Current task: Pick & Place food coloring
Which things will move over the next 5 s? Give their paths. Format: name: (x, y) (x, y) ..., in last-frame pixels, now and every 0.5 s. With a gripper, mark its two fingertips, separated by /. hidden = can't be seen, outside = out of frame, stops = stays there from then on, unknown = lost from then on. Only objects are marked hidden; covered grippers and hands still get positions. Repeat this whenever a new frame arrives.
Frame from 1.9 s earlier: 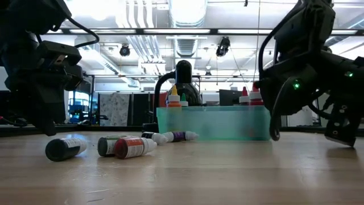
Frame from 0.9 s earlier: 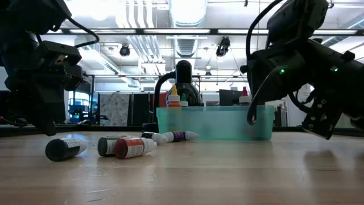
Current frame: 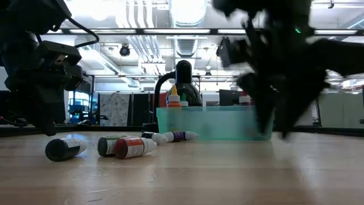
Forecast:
robot's left gripper: (54, 132)/(62, 124) (53, 133)/(62, 125) (53, 133)/(62, 125) (53, 133)/(62, 125) (53, 133)/(62, 125) (53, 133)/(62, 125) (53, 133)/(62, 125) (53, 133)/(62, 125) (53, 133)/(62, 125) (99, 106)/(106, 96) (90, 58)/(83, 42)
robot's right gripper: (283, 140)/(263, 134) (195, 91)/(184, 84) (153, 75)/(156, 76) (163, 58)/(168, 67) (211, 74)/(214, 80) (237, 50)/(242, 63) (311, 38)/(294, 56) (314, 36)/(287, 54) (310, 33)/(283, 53) (305, 30)/(279, 51) (307, 23)/(281, 48)

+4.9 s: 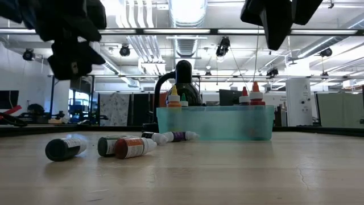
dark green food coloring bottle: (66, 149) (66, 149) (66, 149) (66, 149) (74, 149) (72, 147) (24, 130) hidden hidden hidden hidden
robot's left gripper: (101, 60)/(100, 44) (77, 80)/(54, 78) (79, 122)/(51, 129) (81, 148)/(53, 156) (83, 134)/(68, 137) (76, 155)/(61, 159) (24, 133)/(17, 132) outside outside outside outside
robot's right gripper: (300, 26)/(276, 49) outside/(320, 37) outside outside outside outside/(360, 23) outside/(360, 23) outside/(338, 32) outside/(333, 33) outside/(331, 33) (348, 1)/(315, 37)

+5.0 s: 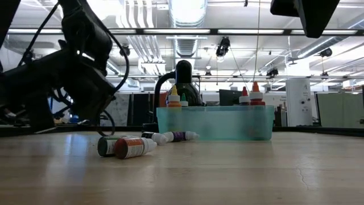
black food coloring bottle: (154, 138) (154, 138) (154, 138) (154, 138) (153, 138) (153, 138) (152, 138) (151, 138) (139, 137) (120, 137) (118, 128)
robot's left gripper: outside outside (100, 120)/(93, 122) (147, 104)/(138, 105) (167, 129)/(159, 132) (167, 135)/(160, 138) (160, 139)/(154, 142) (162, 140)/(158, 141) (146, 139)/(145, 140) (123, 148)/(123, 149) (121, 141)/(121, 141)
robot's right gripper: (348, 1)/(315, 37) (343, 5)/(308, 38) (289, 29)/(269, 43) (278, 34)/(261, 44) (276, 38)/(260, 47) (274, 44)/(259, 51) (260, 52)/(250, 56) (255, 54)/(246, 58) stops

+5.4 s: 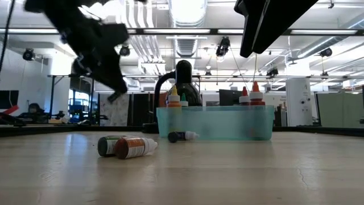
black food coloring bottle: (117, 95) (105, 107) (93, 119) (91, 123) (91, 124) stops
robot's left gripper: (125, 93)/(126, 92) (107, 101)/(108, 100) (95, 113)/(97, 113) (93, 118)/(96, 117) (96, 120)/(101, 119) (87, 115)/(92, 114) (102, 84)/(104, 81) (116, 34)/(117, 26) (99, 35)/(100, 28) (111, 41)/(113, 36) (112, 44)/(114, 40)
robot's right gripper: (255, 54)/(244, 57) (256, 54)/(245, 57) (248, 57)/(239, 57) (232, 63)/(227, 60) (232, 64)/(226, 61) (233, 71)/(227, 66) (226, 78)/(222, 72) (180, 55)/(187, 57) (184, 67)/(203, 79) (176, 80)/(197, 91) (191, 128)/(207, 129)

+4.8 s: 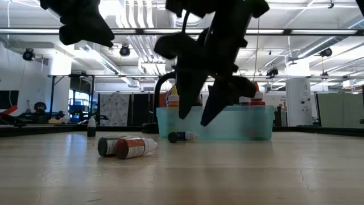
purple food coloring bottle: (173, 137) (173, 137) (173, 137) (169, 137) (162, 137) (166, 137) (167, 137) (166, 137) (162, 137) stops
blue food coloring bottle: (187, 136) (187, 136) (185, 136) (180, 136) (173, 136) (173, 136) (173, 136) (173, 136) hidden (183, 136) (182, 136)
robot's right gripper: (182, 117)/(201, 123) (193, 131)/(205, 129) (191, 139)/(199, 133) (176, 136)/(184, 133) (170, 135)/(178, 135) (171, 131)/(180, 132) (185, 126)/(185, 124) (184, 129)/(175, 123) (176, 143)/(174, 136) (174, 120)/(177, 116) (181, 139)/(185, 131)

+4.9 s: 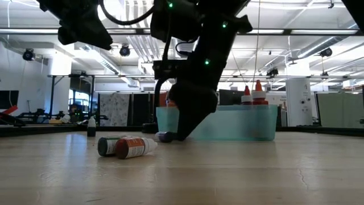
purple food coloring bottle: (163, 137) (163, 137) (157, 137) (151, 137) stops
blue food coloring bottle: (182, 136) (183, 136) (179, 136) (176, 136) (176, 136) (179, 136) (189, 137) stops
robot's left gripper: (111, 46)/(113, 43) (111, 46)/(113, 43) (111, 46)/(113, 43) (111, 46)/(113, 43) (111, 46)/(113, 43) (110, 47)/(112, 43) (110, 47)/(113, 43) (110, 47)/(112, 44) (110, 47)/(112, 44) (105, 59)/(107, 56) (105, 59)/(107, 56)
robot's right gripper: (180, 139)/(184, 131) (180, 137)/(187, 130) (176, 137)/(186, 133) (170, 135)/(177, 132) (171, 126)/(172, 121) (170, 136)/(176, 131) (173, 139)/(176, 135) (193, 109)/(201, 106) (186, 125)/(202, 125) (182, 134)/(202, 137) (191, 140)/(203, 140)

